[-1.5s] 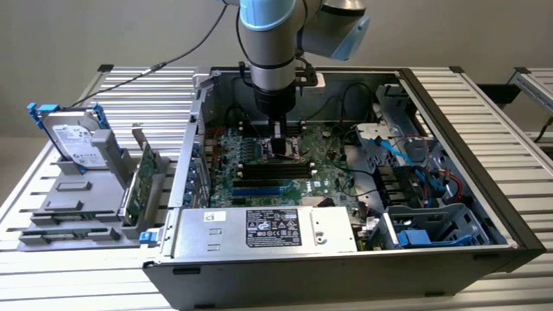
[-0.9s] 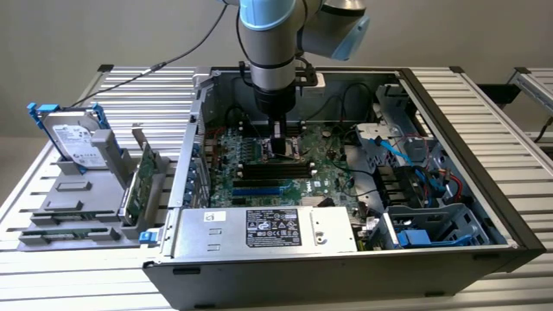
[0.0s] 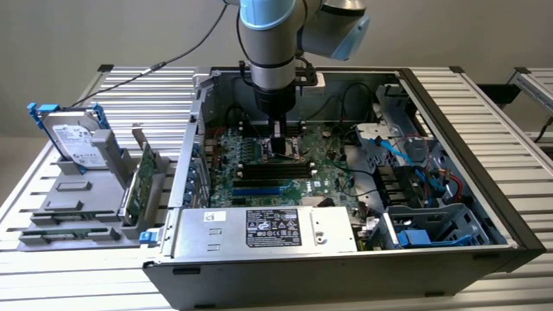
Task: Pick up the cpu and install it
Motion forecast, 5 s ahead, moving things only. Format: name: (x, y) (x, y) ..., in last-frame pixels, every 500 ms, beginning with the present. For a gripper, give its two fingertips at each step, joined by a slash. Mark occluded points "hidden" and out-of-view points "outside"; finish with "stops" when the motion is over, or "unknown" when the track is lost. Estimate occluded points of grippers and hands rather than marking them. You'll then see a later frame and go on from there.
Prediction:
gripper: (280, 155)/(280, 138) (281, 155)/(280, 137) (281, 155)/(280, 137) (280, 155)/(280, 137) (280, 155)/(280, 137) (280, 154)/(279, 137) (280, 153)/(279, 135) (280, 151)/(279, 133) (280, 149)/(279, 131) (280, 146)/(279, 128) (280, 143)/(280, 125)

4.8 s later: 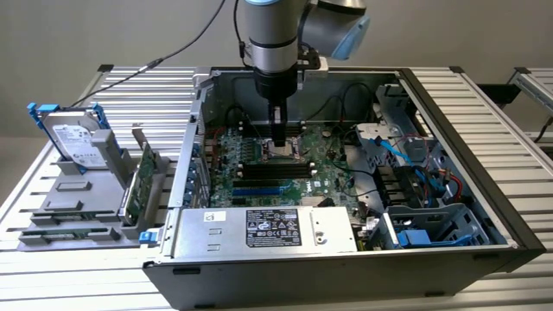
gripper: (280, 144)/(279, 126) (280, 139)/(280, 123) (280, 133)/(280, 123) (280, 126)/(280, 123) (281, 122)/(281, 121) (284, 120)/(284, 120) (295, 119)/(295, 119) (306, 119)/(306, 118) (316, 118)/(316, 118) (327, 117)/(327, 117) (333, 118)/(333, 118)

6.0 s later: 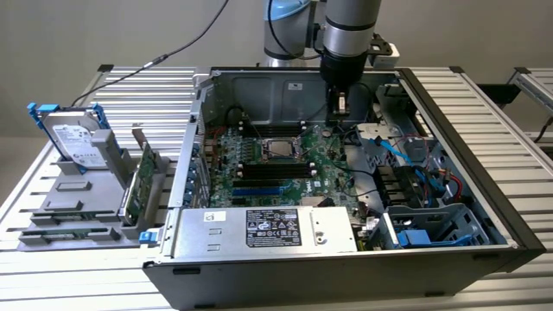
gripper: (332, 124)/(332, 124) (331, 128)/(331, 128) (331, 130)/(331, 130) (330, 130)/(330, 130) (329, 131)/(329, 131) (326, 131)/(326, 131) (324, 131)/(324, 131) (321, 131)/(321, 131) (319, 130)/(318, 130) (313, 130)/(313, 130) (308, 131)/(308, 130)

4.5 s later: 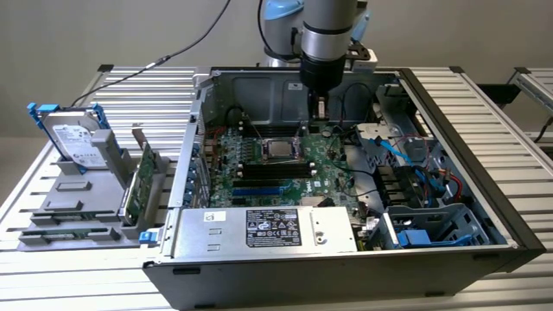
metal CPU socket load plate: (300, 138) (296, 138) (288, 142) (282, 146) stops
gripper: (313, 130)/(313, 130) (308, 131)/(308, 130) (302, 131)/(302, 131) (298, 132)/(298, 131) (292, 132)/(291, 132) (284, 132)/(284, 132) (277, 132)/(276, 132) (271, 133)/(271, 133) (268, 136)/(268, 136) (267, 138)/(267, 138) (267, 140)/(267, 140)

